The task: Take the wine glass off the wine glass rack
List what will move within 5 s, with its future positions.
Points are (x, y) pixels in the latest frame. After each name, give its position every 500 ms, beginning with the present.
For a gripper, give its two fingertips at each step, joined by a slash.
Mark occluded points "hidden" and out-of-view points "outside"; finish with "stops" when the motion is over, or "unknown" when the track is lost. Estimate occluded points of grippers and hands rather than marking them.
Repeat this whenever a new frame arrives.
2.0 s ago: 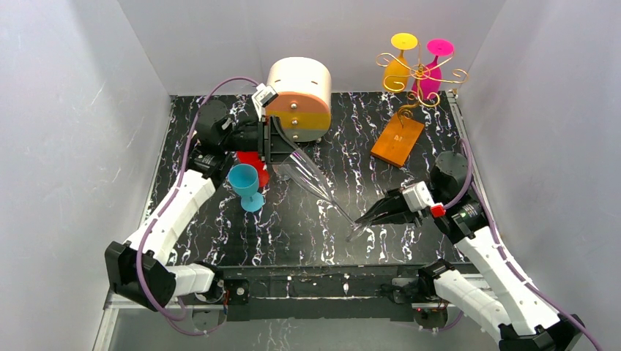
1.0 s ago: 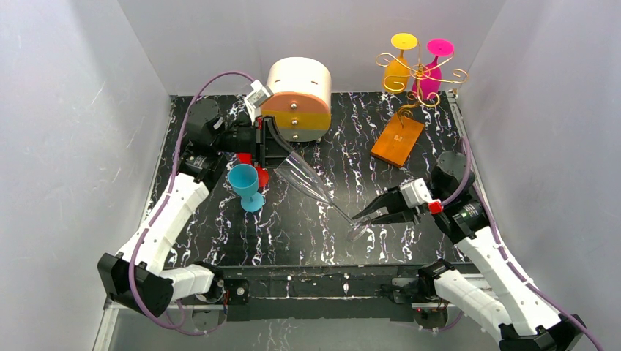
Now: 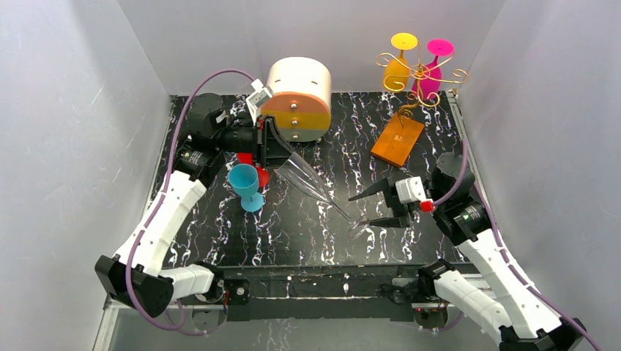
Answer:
clear wine glass: (314, 188) (314, 188) (313, 186) (312, 182) (309, 178) (298, 176) (289, 179) (285, 176) stops
robot's left gripper: (305, 163)/(304, 165) (302, 163)/(303, 164) (297, 167)/(298, 169) (298, 163)/(298, 165) (293, 159)/(294, 160) (280, 162)/(282, 163) (272, 166)/(274, 167) (268, 166)/(270, 167) (269, 163)/(271, 164) (264, 159)/(275, 162) (259, 146)/(281, 150)
robot's right gripper: (353, 221)/(348, 199) (353, 219)/(348, 196) (353, 218)/(350, 195) (355, 219)/(352, 197) (357, 218)/(356, 195) (359, 203)/(367, 176) (361, 157)/(380, 145) (366, 142)/(387, 138) (364, 130)/(389, 130) (365, 118)/(393, 120) (381, 94)/(411, 98)

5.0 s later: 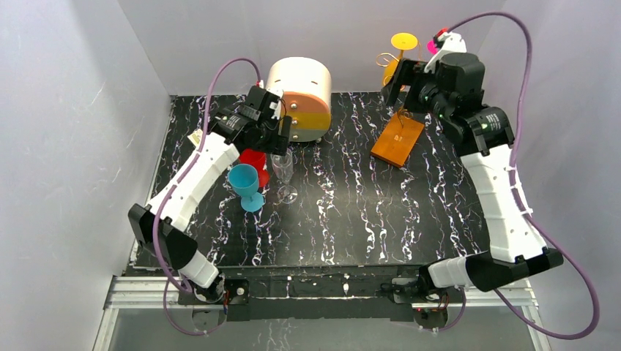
yellow wine glass: (399, 65) (399, 65) (399, 65) (399, 65) (399, 65) (399, 65) (399, 65) (399, 64) (401, 65) (411, 67) (419, 70)
pink wine glass: (431, 72) (431, 72) (431, 72) (431, 72) (431, 72) (431, 72) (431, 72) (431, 71) (433, 73) (441, 79) (449, 86)
robot's left gripper: (258, 145)/(281, 150) (258, 136)/(285, 139) (266, 136)/(294, 140) (266, 140)/(295, 145) stops
robot's right gripper: (384, 90)/(414, 94) (417, 61)/(446, 70) (431, 52)/(455, 62) (439, 51)/(466, 60) (425, 73)/(452, 80) (416, 88)/(442, 96) (408, 91)/(430, 98) (399, 93)/(420, 101) (398, 93)/(419, 102) (400, 98)/(420, 107) (401, 105)/(424, 114)

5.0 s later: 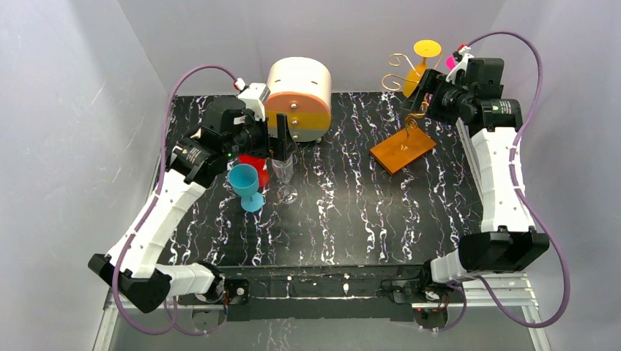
yellow wine glass: (420, 71) (419, 72) (418, 72) (418, 72) (418, 72) (419, 72) (419, 72) (431, 66) (437, 63) stops
robot's right gripper: (402, 106)/(425, 114) (421, 81)/(448, 88) (427, 39)/(446, 49) (430, 40)/(444, 50) (429, 46)/(442, 57) (427, 48)/(436, 57) (428, 49)/(434, 56) (434, 49)/(435, 51) (435, 48)/(435, 48) (440, 45)/(440, 45) (444, 43)/(444, 43)

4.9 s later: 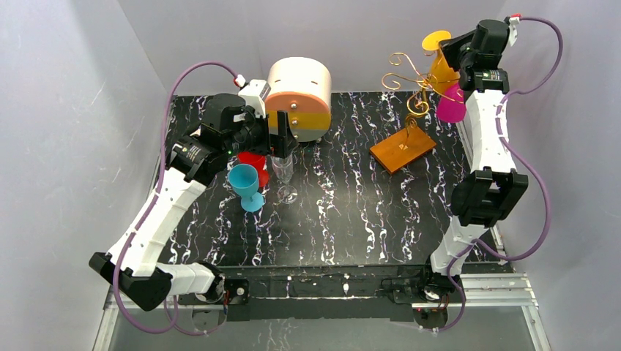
yellow wine glass: (441, 61) (434, 63) (422, 65) (410, 57) (398, 46) (380, 51) (372, 66) (351, 96) (340, 136) (339, 146) (338, 151)
robot's left gripper: (268, 137)/(298, 143) (268, 137)/(298, 143) (268, 137)/(298, 143) (268, 136)/(298, 141) (268, 136)/(298, 141) (267, 135)/(297, 140) (264, 132)/(295, 134) (272, 128)/(300, 131) (311, 136)/(325, 137) (334, 145)/(338, 146) (338, 148)/(340, 149)
robot's right gripper: (444, 43)/(444, 43) (434, 44)/(434, 44) (425, 46)/(425, 46) (413, 40)/(413, 40) (405, 32)/(405, 32) (388, 39)/(388, 39) (384, 54)/(384, 54) (358, 89)/(358, 89) (346, 133)/(346, 133) (347, 143)/(347, 143) (347, 147)/(347, 147)

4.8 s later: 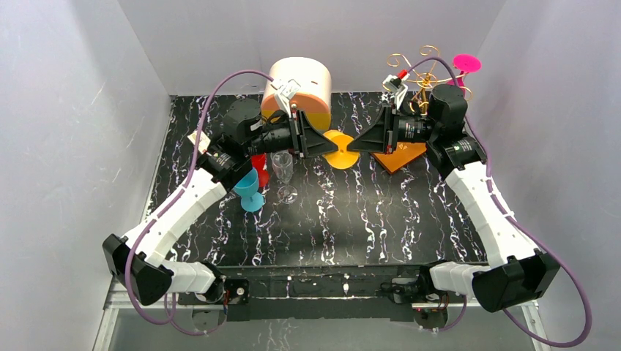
yellow wine glass: (339, 149) (337, 156) (339, 158) (341, 159) (342, 157) (341, 161) (344, 171) (343, 175) (336, 180) stops
robot's left gripper: (336, 146)/(338, 147) (339, 152)/(340, 152) (339, 156)/(340, 157) (344, 160)/(344, 160) (343, 159)/(344, 159) (315, 140)/(336, 152) (288, 124)/(311, 123) (314, 141)/(326, 138) (333, 163)/(339, 162) (333, 161)/(338, 161) (330, 157)/(330, 157)
robot's right gripper: (347, 145)/(347, 145) (348, 152)/(348, 150) (351, 172)/(352, 170) (343, 169)/(343, 169) (341, 171)/(341, 171) (344, 185)/(344, 185) (355, 212)/(355, 212) stops

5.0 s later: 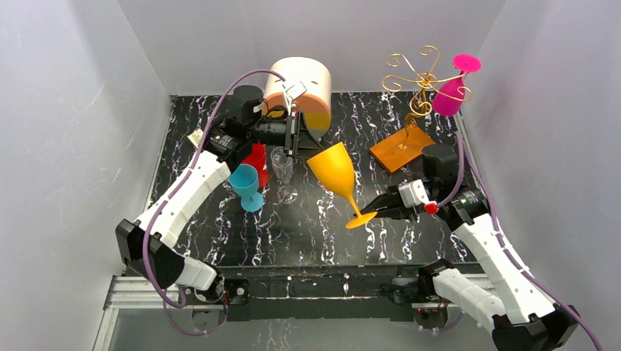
yellow wine glass: (339, 179) (335, 182) (332, 179) (320, 178) (317, 177) (320, 164) (321, 155) (316, 150) stops
robot's left gripper: (330, 157)/(330, 157) (328, 157)/(329, 157) (324, 154)/(325, 154) (310, 154)/(311, 154) (308, 154)/(308, 154) (308, 144)/(309, 144) (309, 134)/(310, 134) (304, 134)/(305, 134) (301, 134)/(304, 135) (297, 132)/(306, 134) (294, 124)/(308, 127)
robot's right gripper: (354, 215)/(354, 215) (354, 216)/(352, 207) (358, 220)/(354, 200) (360, 221)/(357, 200) (360, 203)/(366, 178) (375, 158)/(394, 144) (379, 152)/(397, 148) (378, 154)/(399, 153) (381, 154)/(405, 158) (382, 161)/(407, 169) (391, 168)/(416, 181)

